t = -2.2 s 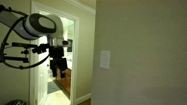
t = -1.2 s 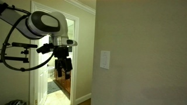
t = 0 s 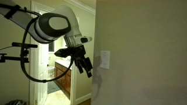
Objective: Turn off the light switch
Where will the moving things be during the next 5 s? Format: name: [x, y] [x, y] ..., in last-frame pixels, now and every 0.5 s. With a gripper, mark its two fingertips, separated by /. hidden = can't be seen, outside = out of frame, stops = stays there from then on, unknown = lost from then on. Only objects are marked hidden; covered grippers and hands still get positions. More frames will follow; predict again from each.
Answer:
gripper: [90, 77]/[82, 73] [97, 75]/[89, 72] [107, 70]/[101, 69] [109, 65]/[108, 65] [109, 64]/[108, 63] [106, 63]/[106, 62] stops

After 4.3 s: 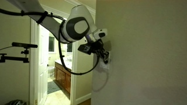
gripper: [107, 63]/[106, 63] [107, 64]/[106, 64] [105, 62]/[104, 62] [104, 62]/[103, 61] [104, 63]/[104, 63] [105, 62]/[104, 62] [106, 64]/[105, 64] [106, 64]/[105, 64] [104, 64]/[103, 63] [103, 61]/[102, 61] [103, 62]/[102, 62]

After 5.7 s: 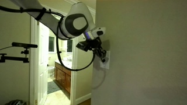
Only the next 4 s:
gripper: [104, 62]/[104, 62] [105, 62]/[105, 62] [105, 62]/[105, 62] [105, 62]/[105, 62] [105, 62]/[105, 62] [105, 61]/[104, 61] [103, 63]/[103, 63] [96, 75]/[96, 74] [90, 83]/[85, 80]

